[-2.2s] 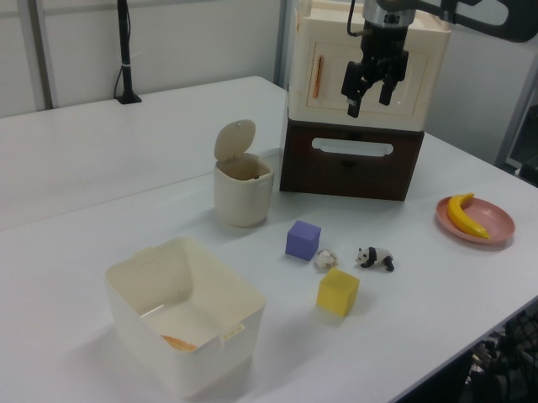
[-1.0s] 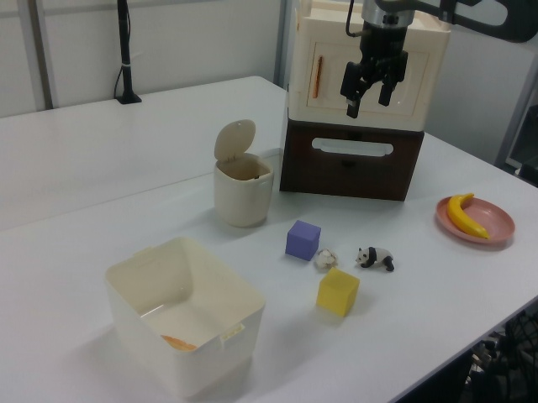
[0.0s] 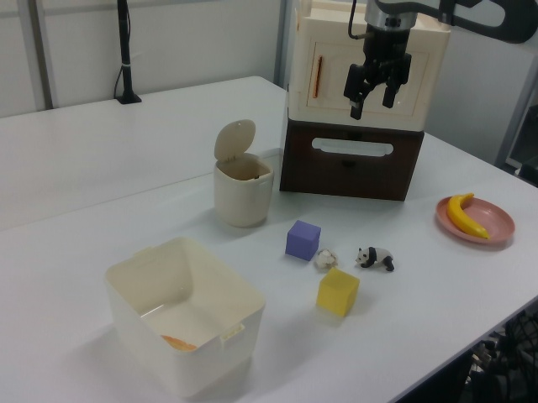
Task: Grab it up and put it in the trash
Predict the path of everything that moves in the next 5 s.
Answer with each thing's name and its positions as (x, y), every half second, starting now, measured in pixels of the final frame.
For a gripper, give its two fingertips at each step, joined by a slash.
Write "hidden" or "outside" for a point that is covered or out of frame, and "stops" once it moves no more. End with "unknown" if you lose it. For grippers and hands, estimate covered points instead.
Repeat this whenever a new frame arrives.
gripper: (386, 107)/(357, 118) (386, 107)/(356, 118) (379, 112)/(350, 123) (374, 113)/(346, 125) (375, 113)/(346, 125) (374, 117)/(346, 129) (354, 158)/(330, 176) (359, 193)/(338, 213) (355, 216)/(336, 239) (351, 224)/(338, 249) (351, 227)/(342, 252)

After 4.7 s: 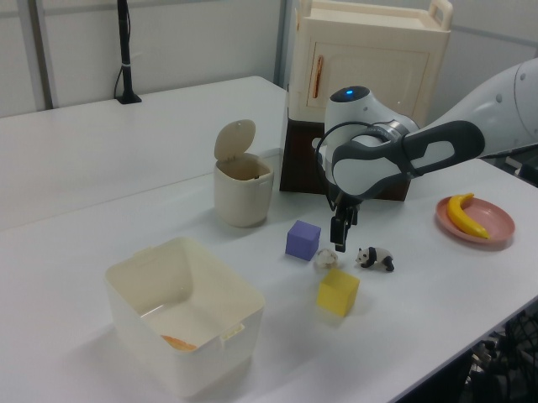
white crumpled paper ball: (326, 259) (326, 259) (326, 259) (326, 259) (326, 259) (326, 259) (326, 259) (326, 259) (329, 260) (328, 258) (335, 226)
gripper: (352, 224)/(341, 249) (351, 227)/(343, 253) (348, 228)/(345, 255) (339, 229)/(337, 257) (336, 231)/(336, 259) (337, 242)/(340, 269) (333, 239)/(337, 265) (328, 240)/(334, 266) (330, 253)/(332, 260) (330, 253)/(332, 258) (335, 222)/(336, 226)

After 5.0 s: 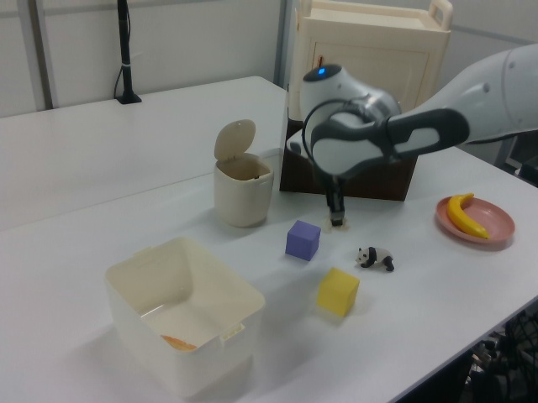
white crumpled paper ball: (335, 224) (333, 186) (299, 167) (277, 157) (267, 147) (261, 141) hidden hidden hidden hidden hidden
gripper: (336, 220)/(337, 224) (337, 183)/(337, 187) (305, 162)/(302, 166) (284, 155)/(281, 159) (274, 141)/(271, 144) (270, 137)/(263, 145) (276, 133)/(257, 153) (275, 128)/(256, 147) (297, 107)/(277, 127) (339, 110)/(317, 129) (377, 116)/(349, 132)

